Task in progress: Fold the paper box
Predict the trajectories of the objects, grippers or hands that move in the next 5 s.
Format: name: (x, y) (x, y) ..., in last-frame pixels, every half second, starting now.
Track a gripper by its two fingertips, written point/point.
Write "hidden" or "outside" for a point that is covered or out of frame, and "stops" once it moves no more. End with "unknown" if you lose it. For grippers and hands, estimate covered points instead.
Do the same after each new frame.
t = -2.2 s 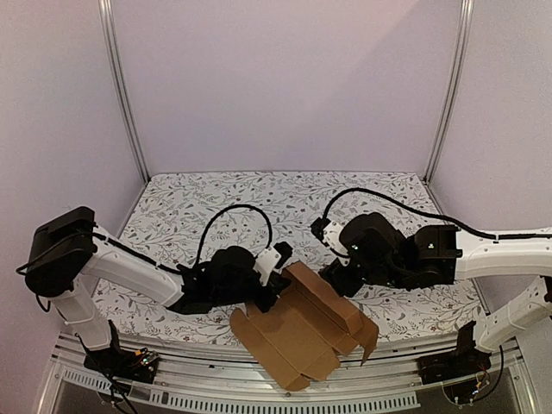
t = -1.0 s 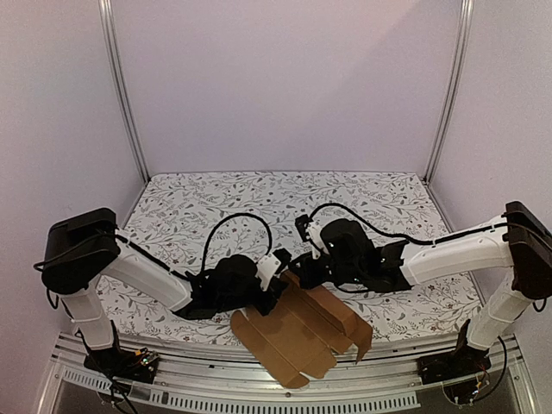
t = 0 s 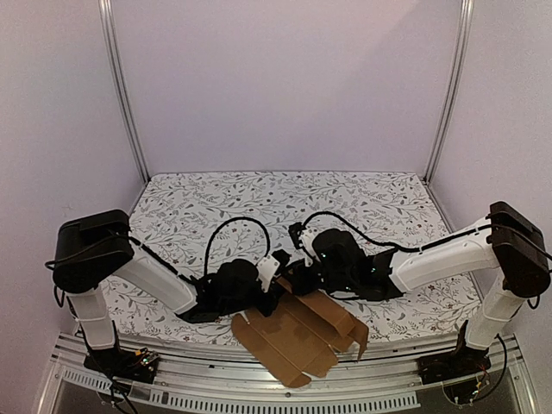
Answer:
brown cardboard box: (298, 321) (298, 321) (300, 321) (302, 322) (303, 323) (302, 323) (301, 323) (299, 323) (296, 322) (296, 316) (288, 306)
robot's left gripper: (283, 282)/(287, 285) (286, 284)/(287, 284) (285, 281)/(291, 286) (279, 286)/(287, 291) (285, 283)/(291, 288) (291, 280)/(297, 284) (293, 281)/(294, 281) (289, 280)/(294, 283) (286, 283)/(288, 284) (282, 281)/(283, 282) (263, 274)/(264, 274)
robot's right gripper: (282, 273)/(282, 273) (283, 272)/(283, 272) (283, 273)/(283, 273) (287, 274)/(287, 274) (287, 274)/(287, 274) (287, 274)/(287, 274) (287, 274)/(287, 274) (287, 274)/(287, 274) (287, 275)/(287, 275) (289, 274)/(292, 273) (326, 254)/(326, 254)

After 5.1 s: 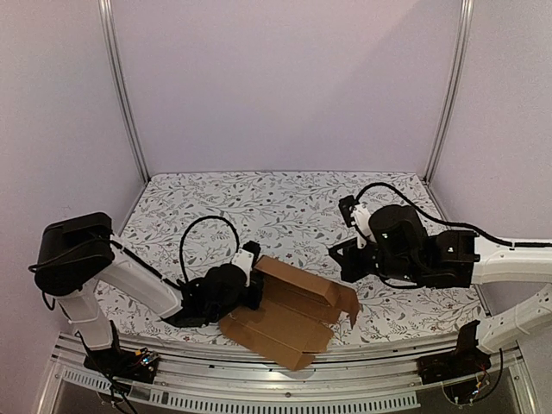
brown cardboard box: (287, 304) (280, 291) (275, 292) (275, 293) (276, 292) (278, 290) (279, 288) (278, 267) (272, 242) (262, 232) (256, 230)
robot's left gripper: (260, 273)/(261, 274) (247, 269)/(248, 269) (237, 276)/(238, 276) (237, 277)/(238, 278) (239, 279)/(240, 279) (245, 282)/(246, 282) (250, 283)/(251, 283) (248, 268)/(249, 268) (240, 239)/(241, 239) (238, 235)/(239, 235) (235, 237)/(236, 236)
robot's right gripper: (330, 252)/(330, 252) (333, 263)/(333, 263) (329, 267)/(329, 267) (316, 268)/(316, 268) (306, 272)/(306, 272) (305, 268)/(305, 268) (310, 254)/(310, 254) (326, 240)/(326, 240) (357, 249)/(357, 249) (325, 235)/(325, 235) (301, 223)/(301, 223)

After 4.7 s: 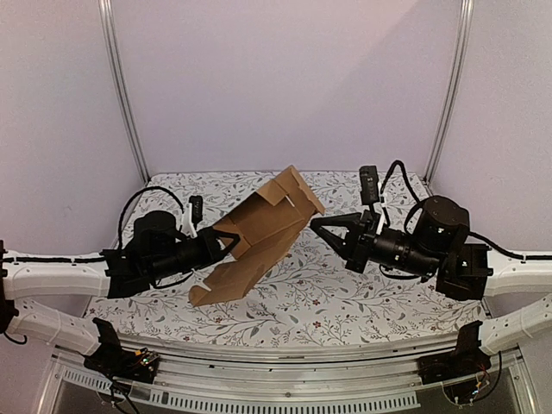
brown cardboard box: (258, 231) (254, 229) (257, 231) (257, 241) (256, 249) (255, 254) (254, 270) (251, 274) (246, 274) (241, 272) (239, 268)
robot's left gripper: (236, 237)/(237, 237) (235, 236)/(236, 236) (234, 235)/(234, 235) (229, 237)/(230, 237) (230, 237)/(231, 237) (230, 238)/(231, 238) (232, 245)/(233, 245) (234, 248)/(235, 248) (233, 247)/(234, 247) (226, 248)/(227, 248) (218, 249)/(219, 249)
robot's right gripper: (311, 225)/(311, 225) (295, 223)/(295, 223) (287, 220)/(287, 220) (287, 239)/(287, 239) (308, 247)/(308, 247) (347, 261)/(353, 256) (343, 258)/(353, 242) (310, 280)/(320, 260) (292, 283)/(302, 263) (276, 277)/(289, 259) (271, 263)/(288, 249)

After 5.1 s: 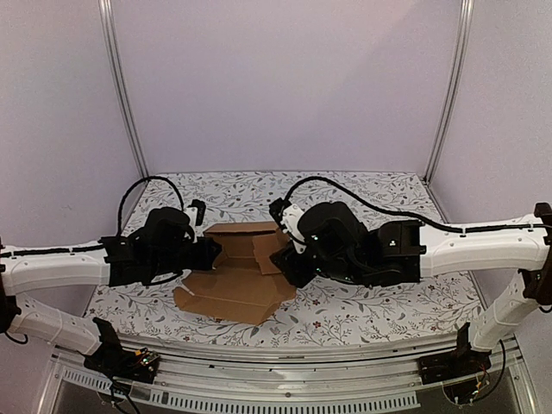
brown cardboard box: (239, 267) (241, 264) (243, 264) (245, 266) (247, 269) (247, 270) (250, 270) (259, 273) (265, 285) (264, 302) (263, 309)
robot's left gripper: (218, 248)/(219, 248) (215, 248)/(216, 248) (214, 251)/(215, 251) (214, 255)/(215, 255) (211, 258)/(212, 258) (210, 259)/(211, 258) (209, 262)/(224, 258) (205, 263)/(229, 260) (177, 245)/(200, 248) (203, 246)/(225, 251) (250, 253)/(261, 256)
robot's right gripper: (271, 259)/(289, 246) (273, 247)/(288, 238) (280, 244)/(289, 239) (284, 240)/(288, 238) (282, 238)/(283, 237) (281, 237)/(282, 236) (280, 236)/(282, 235) (287, 237)/(289, 236) (288, 250)/(290, 250) (274, 264)/(275, 264) (272, 271)/(273, 271)

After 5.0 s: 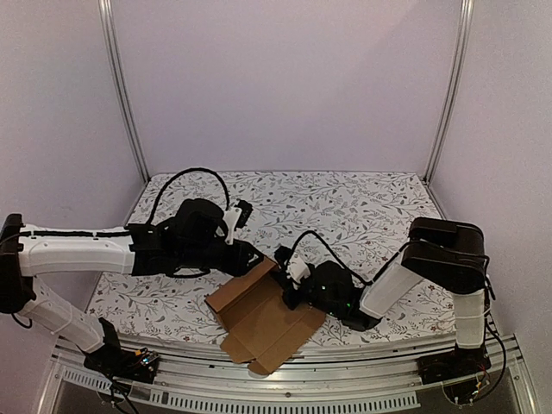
robot's left gripper: (253, 254)/(262, 256) (271, 260)/(272, 260) (276, 264)/(276, 264) (276, 266)/(276, 266) (274, 266)/(275, 266) (270, 267)/(271, 268) stops
robot's right gripper: (272, 272)/(273, 271) (275, 278)/(276, 277) (274, 279)/(276, 277) (271, 280)/(277, 275) (269, 271)/(270, 270) (267, 275)/(273, 270) (269, 275)/(270, 274) (267, 276)/(272, 272) (266, 272)/(272, 267) (269, 269)/(270, 268) (268, 282)/(282, 270)

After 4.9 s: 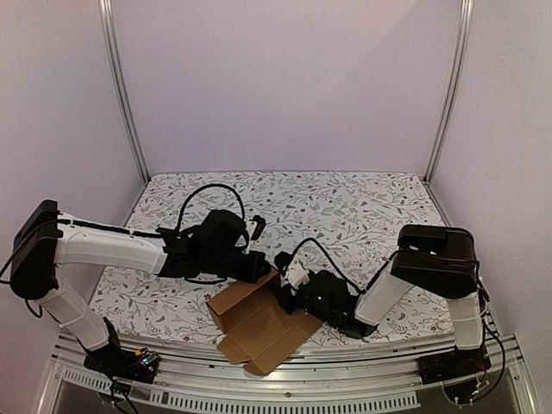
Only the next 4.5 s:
brown cardboard box: (260, 314) (260, 314) (260, 314) (260, 314) (260, 314) (259, 312) (255, 307) (251, 302) (248, 301) (250, 307)
robot's left gripper: (268, 268)/(269, 268) (262, 263)/(262, 263) (240, 259)/(255, 263) (230, 267)/(251, 273) (228, 279)/(246, 283) (227, 283)/(241, 284) (225, 279)/(236, 279) (223, 274)/(232, 273) (221, 275)/(232, 273) (222, 284)/(232, 281)
robot's right gripper: (266, 281)/(280, 269) (279, 285)/(299, 268) (315, 297)/(344, 282) (328, 323)/(357, 317) (305, 324)/(331, 326) (303, 319)/(323, 322) (300, 316)/(316, 319) (294, 311)/(306, 316) (295, 308)/(303, 313) (295, 307)/(301, 313)

